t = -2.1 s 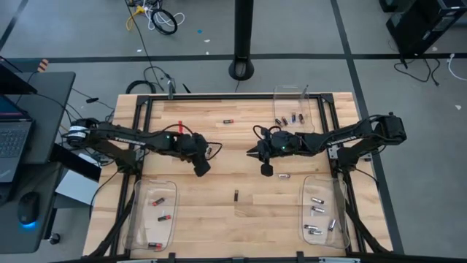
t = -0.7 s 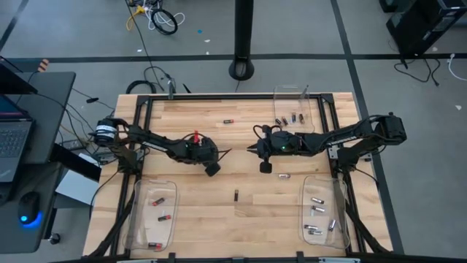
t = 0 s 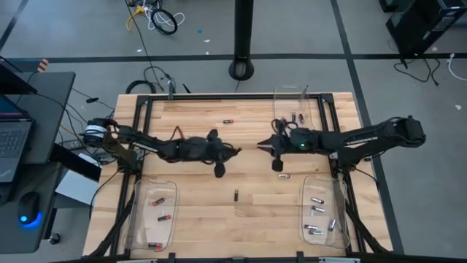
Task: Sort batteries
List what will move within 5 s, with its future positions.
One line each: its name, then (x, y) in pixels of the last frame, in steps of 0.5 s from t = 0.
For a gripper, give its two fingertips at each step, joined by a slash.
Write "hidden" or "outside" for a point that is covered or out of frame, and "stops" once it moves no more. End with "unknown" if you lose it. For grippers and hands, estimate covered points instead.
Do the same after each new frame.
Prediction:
black and copper battery: (240, 149) (238, 146) (238, 146) (237, 146) (238, 142) (239, 136) hidden hidden hidden hidden hidden
robot's left gripper: (236, 151)/(237, 153) (236, 147)/(236, 150) (236, 147)/(236, 149) (236, 147)/(236, 149) (236, 145)/(237, 150) (232, 136)/(235, 144) (233, 131)/(236, 138) (231, 130)/(234, 136) (226, 124)/(229, 130) (228, 123)/(228, 126) (224, 118)/(226, 126)
robot's right gripper: (257, 147)/(257, 144) (251, 148)/(250, 143) (238, 153)/(238, 142) (235, 147)/(235, 143) (235, 146)/(235, 143) (249, 122)/(250, 120) (285, 113)/(287, 112) (292, 118)/(294, 117) (293, 118)/(298, 114) (288, 121)/(289, 120) (284, 125)/(285, 125)

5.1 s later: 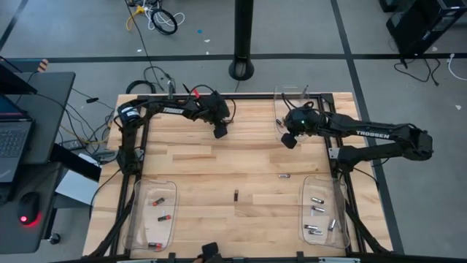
red and black battery: (228, 121) (228, 121) hidden (198, 172) (175, 191) hidden hidden (162, 211) stops
robot's left gripper: (225, 119)/(227, 127) (225, 123)/(226, 125) (229, 120)/(229, 122) (205, 155)/(205, 157) (166, 192)/(167, 194) (159, 210)/(159, 212) (159, 211)/(160, 213) (156, 210)/(157, 214) (172, 203)/(172, 204) (204, 182)/(204, 183) (214, 160)/(214, 160)
robot's right gripper: (284, 126)/(284, 125) (284, 126)/(284, 125) (284, 126)/(284, 125) (284, 126)/(284, 125) (282, 125)/(283, 124) (281, 124)/(281, 123) (278, 124)/(279, 123) (278, 126)/(278, 125) (278, 125)/(278, 124) (273, 125)/(273, 123) (263, 136)/(263, 135)

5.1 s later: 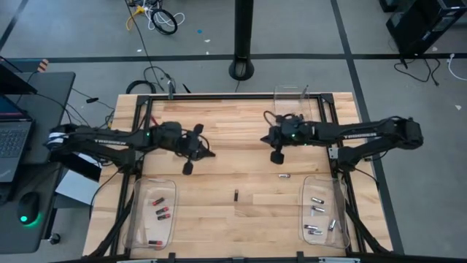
robot's left gripper: (215, 156)/(215, 157) (220, 143)/(220, 143) stops
robot's right gripper: (261, 140)/(261, 139) (257, 153)/(257, 150) (264, 162)/(264, 157) (284, 177)/(284, 167) (281, 180)/(280, 173) (282, 178)/(282, 176) (279, 180)/(279, 178) (305, 201)/(306, 198) (315, 207)/(316, 204) (316, 210)/(317, 207) (317, 211)/(320, 204)

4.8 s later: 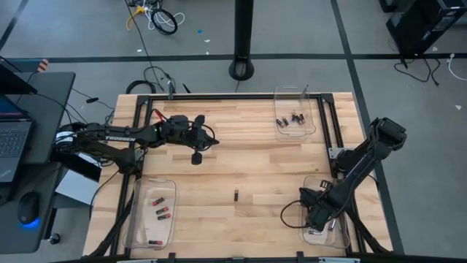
robot's right gripper: (316, 211)/(318, 205) (300, 203)/(303, 196) (261, 196)/(262, 189) (249, 196)/(251, 183) (235, 202)/(237, 186) (235, 203)/(238, 187) (235, 204)/(237, 188) (236, 201)/(237, 191) (254, 163)/(259, 153) (287, 122)/(296, 117) (290, 121)/(299, 116)

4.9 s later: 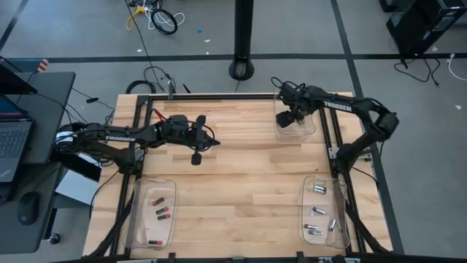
robot's left gripper: (220, 143)/(220, 144) (220, 143)/(220, 144) (220, 143)/(220, 144) (223, 140)/(223, 141) (226, 142)/(226, 142) (214, 142)/(214, 142) (205, 145)/(205, 146) (200, 148)/(200, 148) (193, 148)/(193, 149) (187, 148)/(187, 148) (182, 147)/(182, 148)
robot's right gripper: (290, 120)/(298, 116) (290, 123)/(300, 118) (289, 124)/(301, 118) (288, 115)/(289, 115) (275, 119)/(276, 118) (264, 145)/(264, 145) (272, 155)/(272, 155) (278, 164)/(278, 164) (281, 163)/(281, 163) (282, 163)/(282, 163) (286, 165)/(286, 165)

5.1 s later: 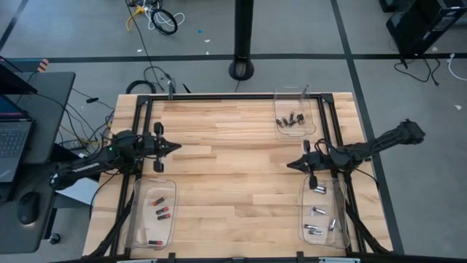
robot's left gripper: (182, 147)/(182, 147) (180, 142)/(180, 143) (180, 140)/(180, 140) (179, 141)/(179, 141) (181, 139)/(181, 140) (182, 136)/(182, 137) stops
robot's right gripper: (287, 166)/(287, 166) (286, 160)/(286, 160) (288, 153)/(288, 153) (288, 151)/(288, 151) (288, 141)/(288, 141) (290, 135)/(290, 135) stops

